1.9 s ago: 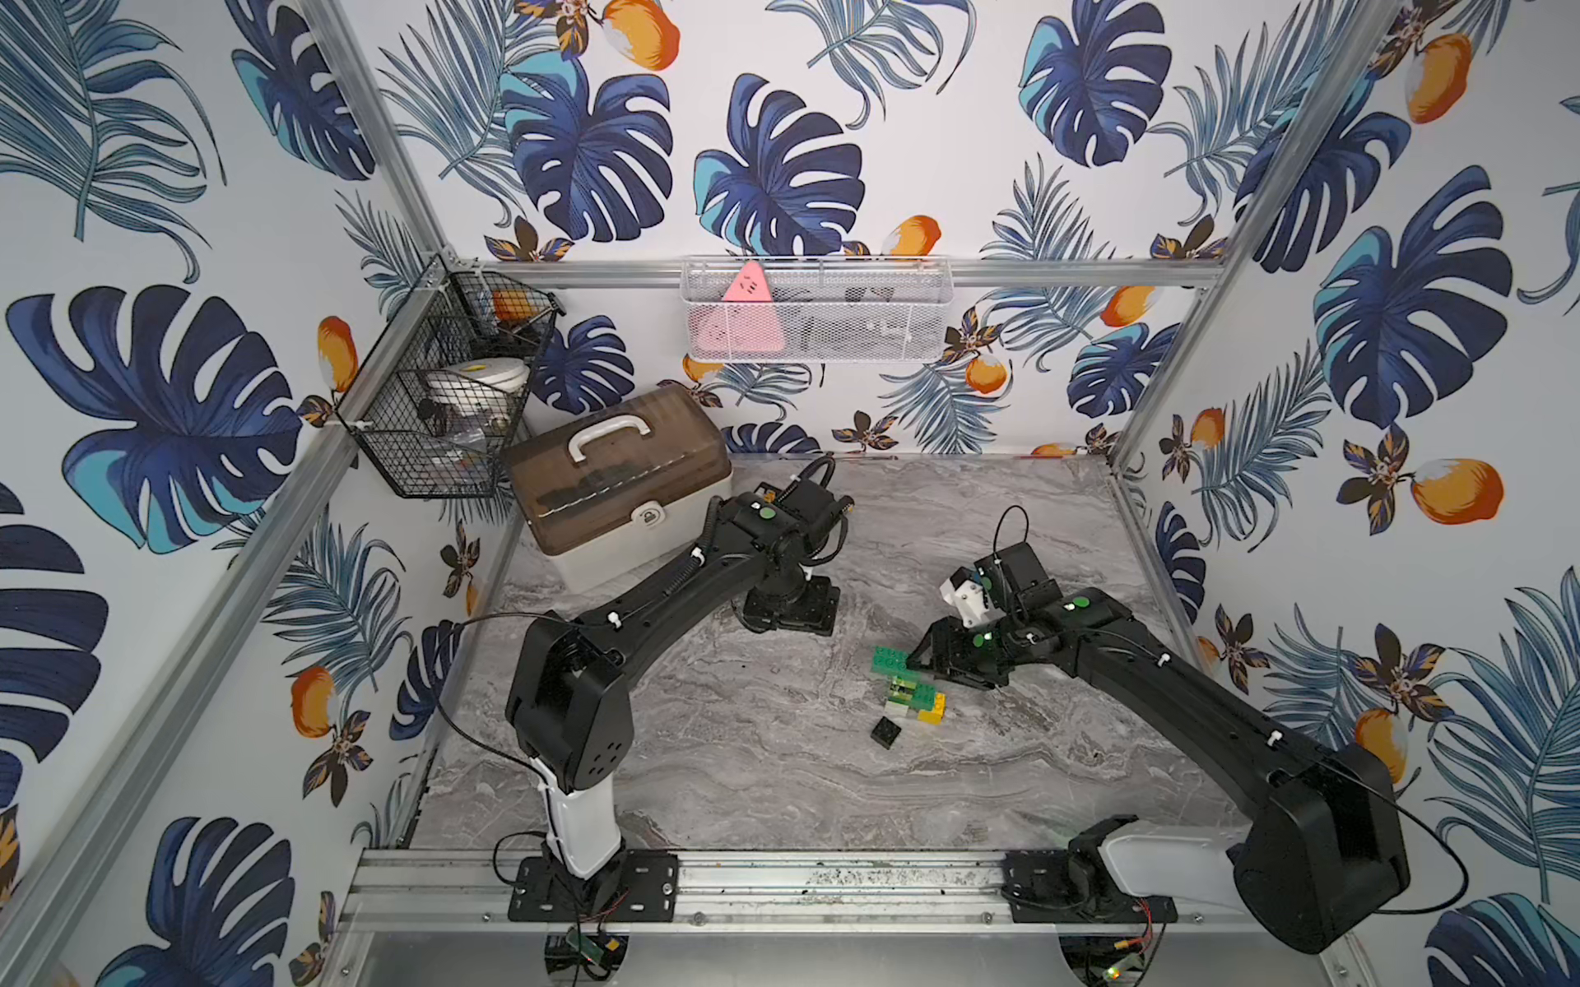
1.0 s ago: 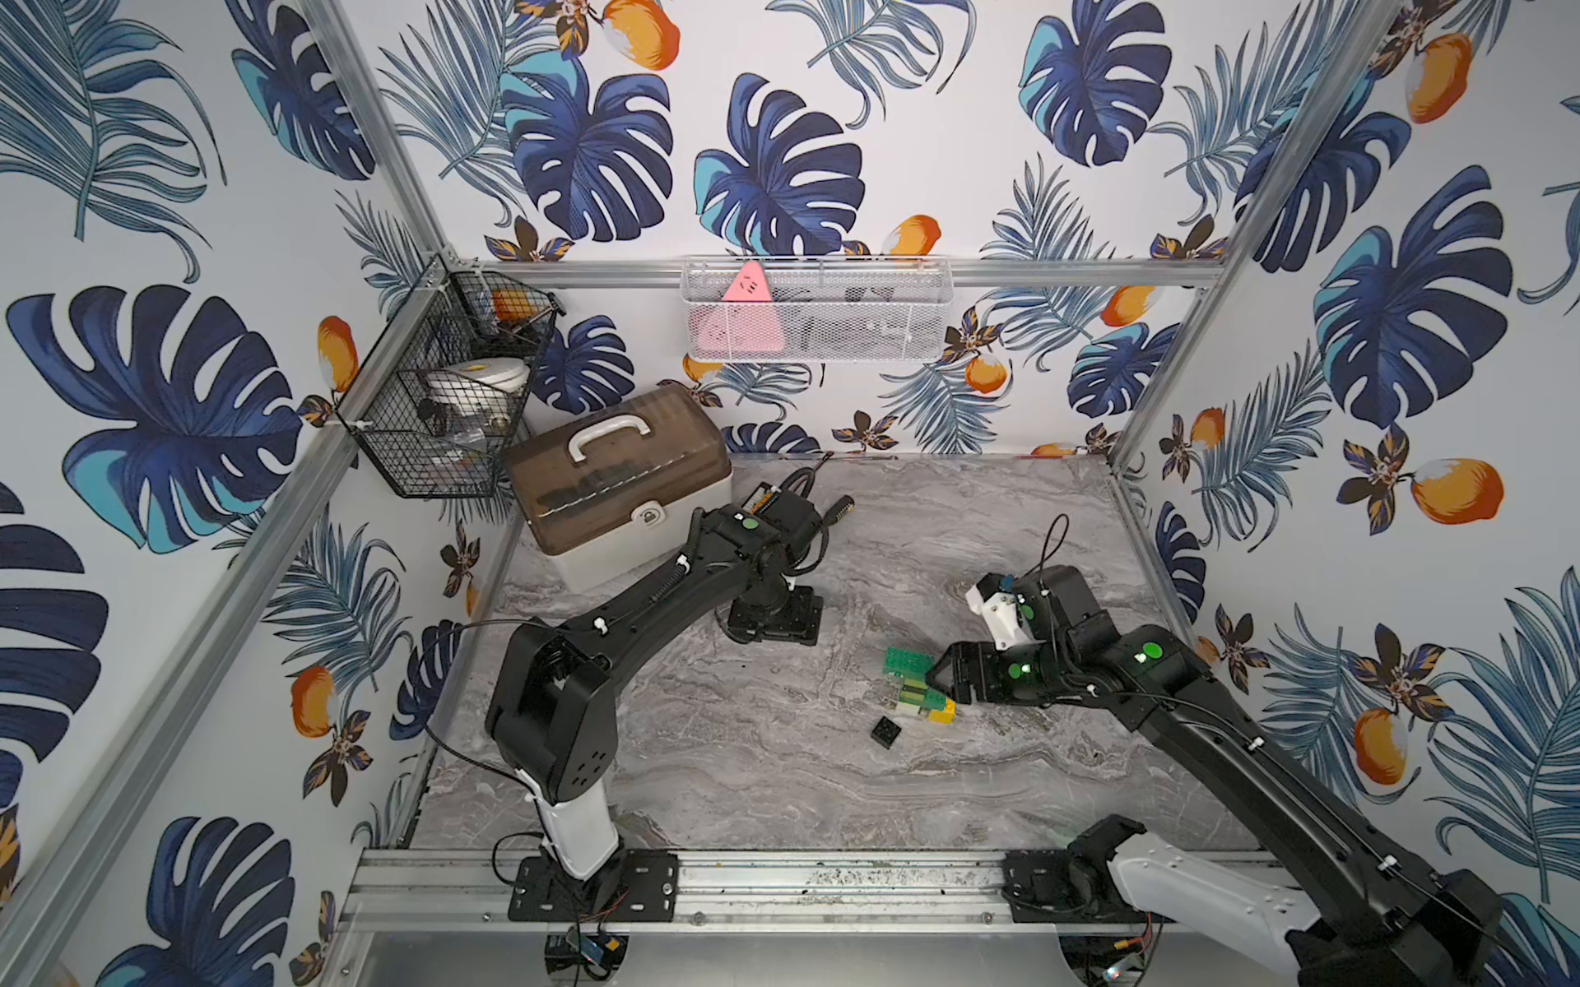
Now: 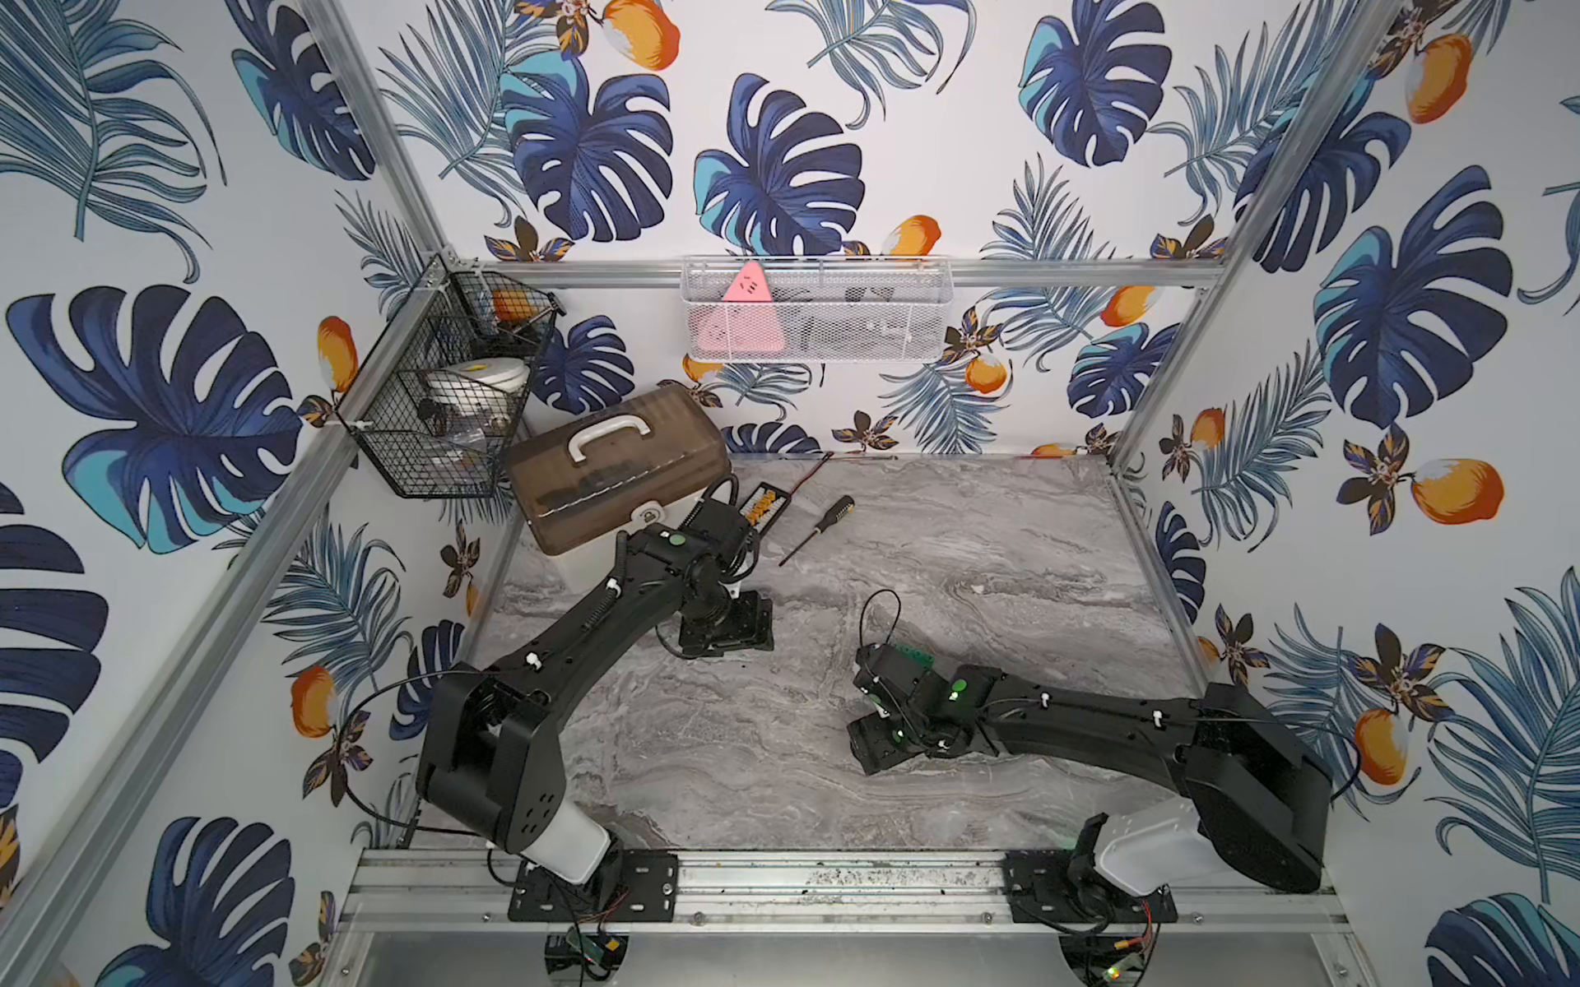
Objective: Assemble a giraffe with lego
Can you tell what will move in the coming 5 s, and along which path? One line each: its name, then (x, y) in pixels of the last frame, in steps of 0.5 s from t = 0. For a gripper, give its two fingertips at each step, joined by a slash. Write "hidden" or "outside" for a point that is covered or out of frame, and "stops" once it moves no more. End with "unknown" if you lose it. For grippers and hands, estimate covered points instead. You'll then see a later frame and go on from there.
robot's left gripper: (724, 652)/(772, 646) (723, 652)/(771, 646) (719, 655)/(767, 648) (709, 655)/(757, 647) (707, 654)/(754, 647) (706, 656)/(754, 648) (720, 653)/(768, 651) (742, 661)/(791, 663) (742, 673)/(791, 676) stops
robot's right gripper: (853, 750)/(900, 729) (849, 752)/(896, 731) (822, 758)/(863, 734) (810, 774)/(849, 746) (829, 766)/(850, 751) (827, 732)/(847, 719) (912, 658)/(930, 643) (932, 656)/(942, 635) (917, 651)/(926, 631) (917, 654)/(926, 635) (919, 663)/(928, 644)

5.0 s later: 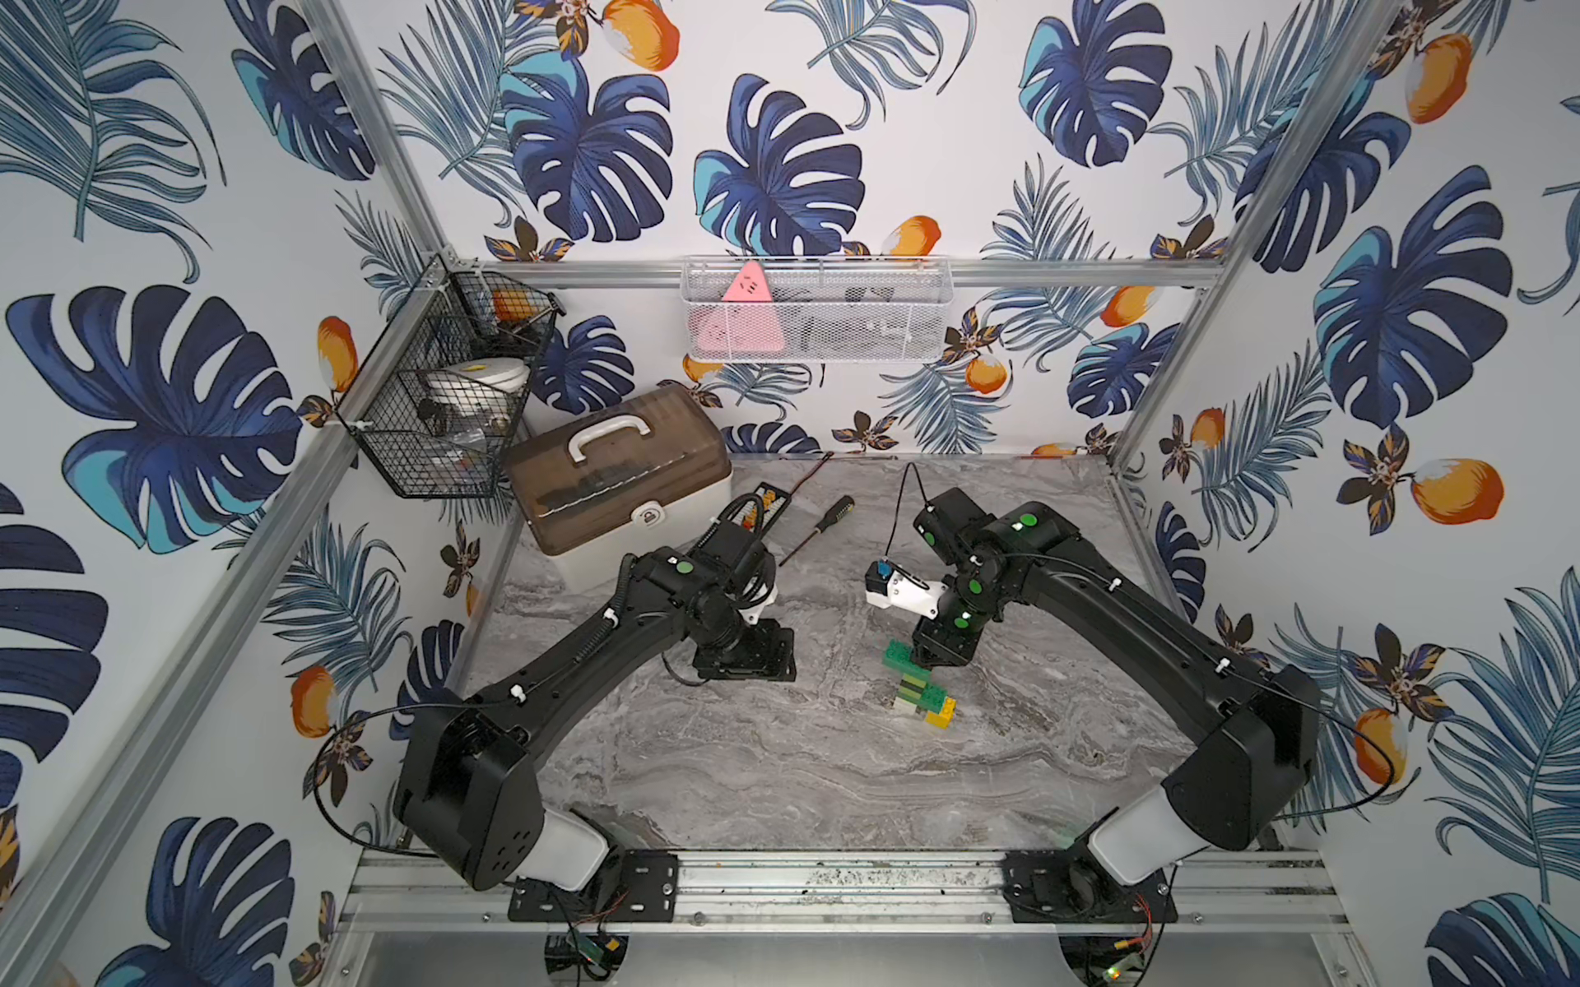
robot's left gripper: (747, 676)/(795, 677) (746, 677)/(794, 679) (748, 674)/(796, 676) (748, 675)/(796, 677) (748, 675)/(797, 676) (749, 673)/(797, 675) (749, 673)/(797, 675) (746, 675)/(806, 680) (801, 713)/(856, 752) (845, 704)/(901, 744) (884, 724)/(938, 769)
robot's right gripper: (919, 663)/(928, 644) (920, 666)/(928, 648) (920, 665)/(929, 647) (918, 670)/(927, 651) (918, 673)/(928, 655) (917, 672)/(928, 654) (921, 687)/(937, 663) (906, 676)/(929, 648) (916, 650)/(951, 631) (937, 632)/(989, 635) (943, 646)/(998, 656)

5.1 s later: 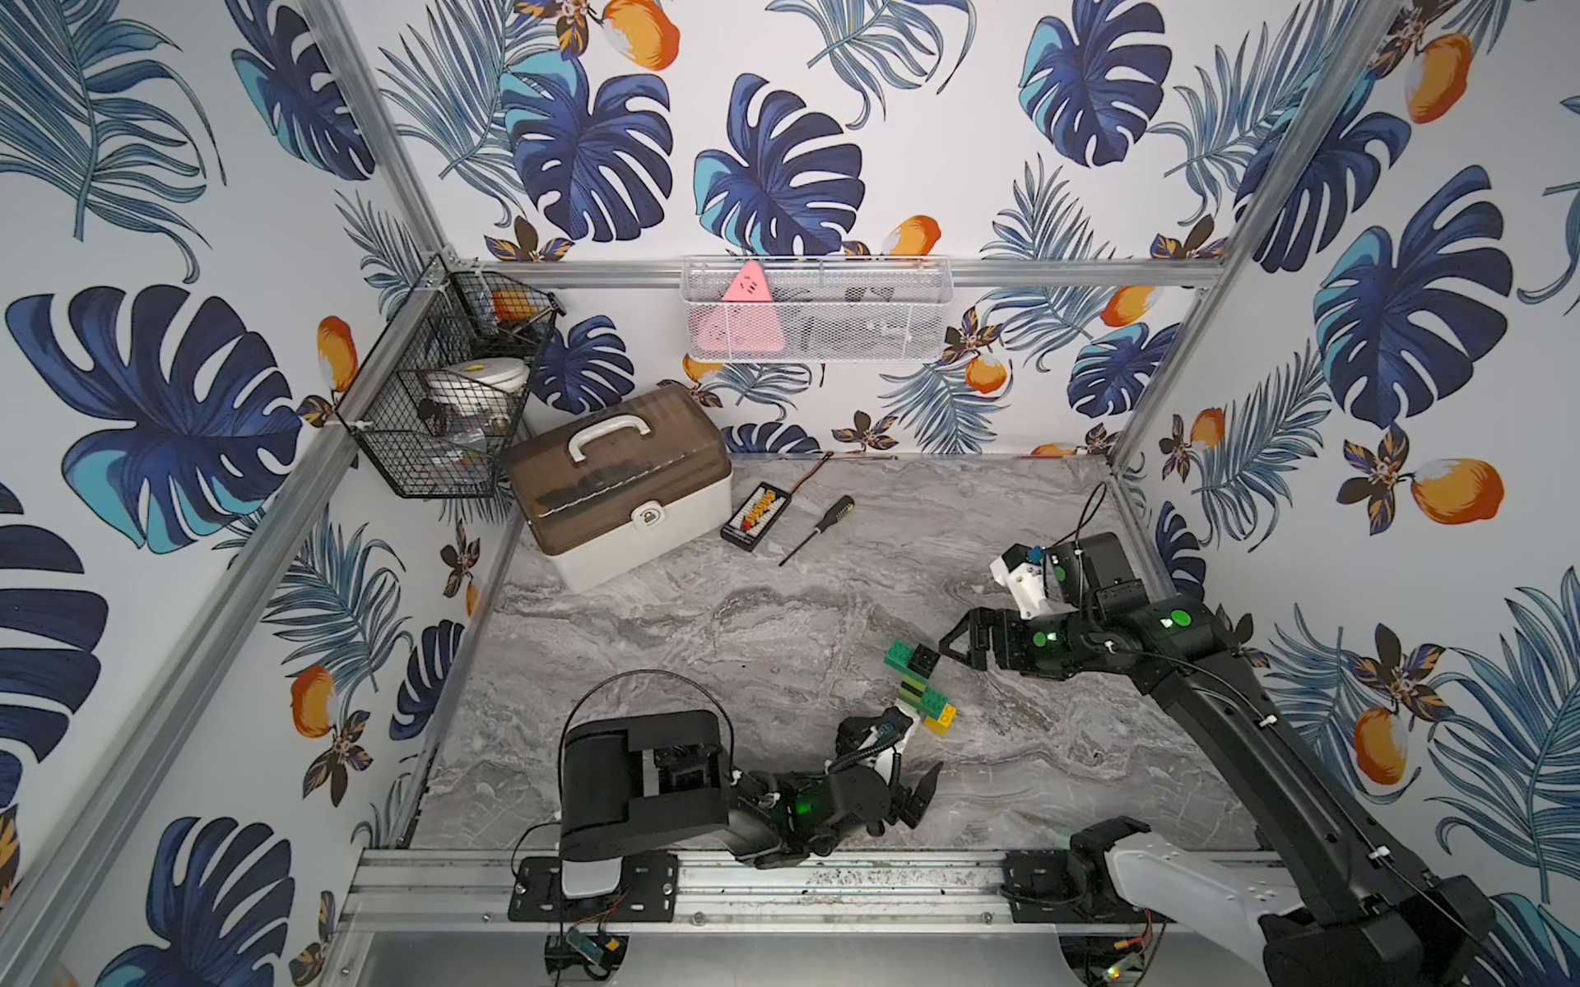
green, yellow and white lego assembly: (921, 686) (921, 686) (921, 686) (921, 686) (917, 685) (907, 688) (886, 700) (866, 712) (849, 728) (836, 746) (825, 760)
robot's left gripper: (885, 722)/(940, 765) (896, 694)/(956, 734) (887, 661)/(945, 694) (892, 663)/(933, 687) (899, 664)/(927, 681) (901, 665)/(920, 676) (903, 629)/(925, 640) (863, 644)/(885, 657) (840, 718)/(858, 734) (827, 740)/(844, 754) (813, 721)/(858, 757)
robot's right gripper: (942, 646)/(996, 655) (945, 656)/(998, 667) (944, 641)/(998, 655) (946, 636)/(1000, 652) (945, 630)/(1000, 646) (947, 627)/(1002, 643) (961, 595)/(1017, 610) (988, 581)/(1050, 598) (1002, 591)/(1065, 609) (1019, 592)/(1086, 607) (1020, 586)/(1089, 600)

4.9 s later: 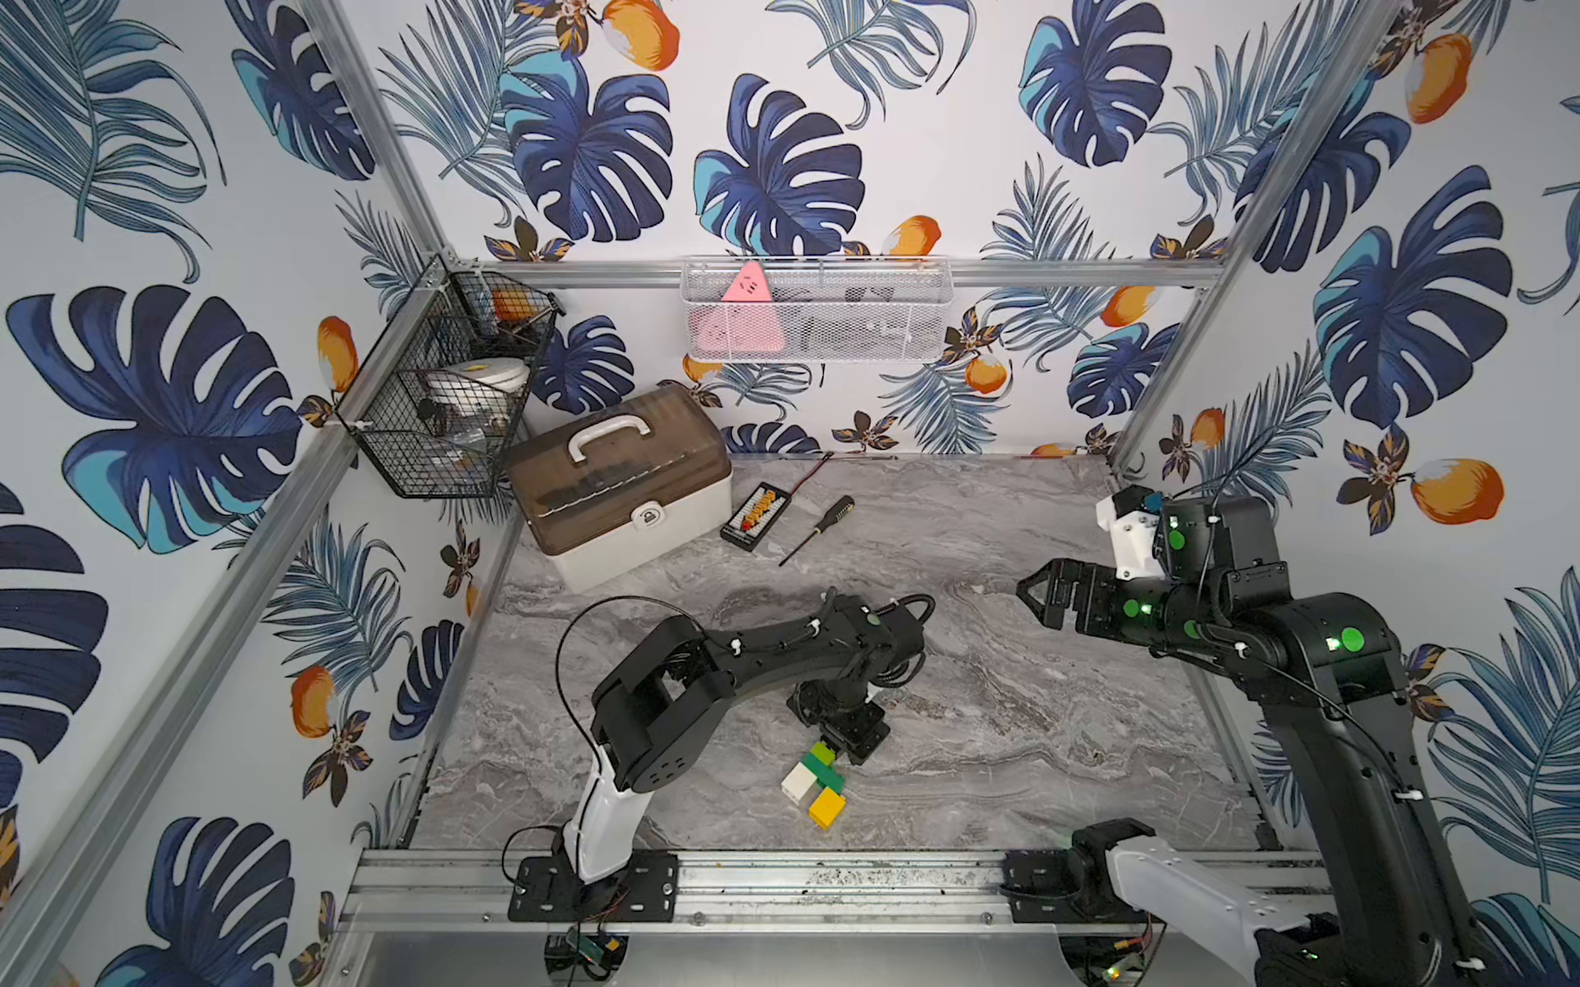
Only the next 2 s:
robot's left gripper: (812, 724)/(856, 761) (754, 735)/(808, 762) (715, 705)/(783, 717) (651, 623)/(716, 621) (593, 604)/(656, 592)
robot's right gripper: (1020, 587)/(1089, 601) (1011, 615)/(1080, 627) (983, 646)/(1048, 656) (982, 613)/(1042, 620) (970, 600)/(1024, 597)

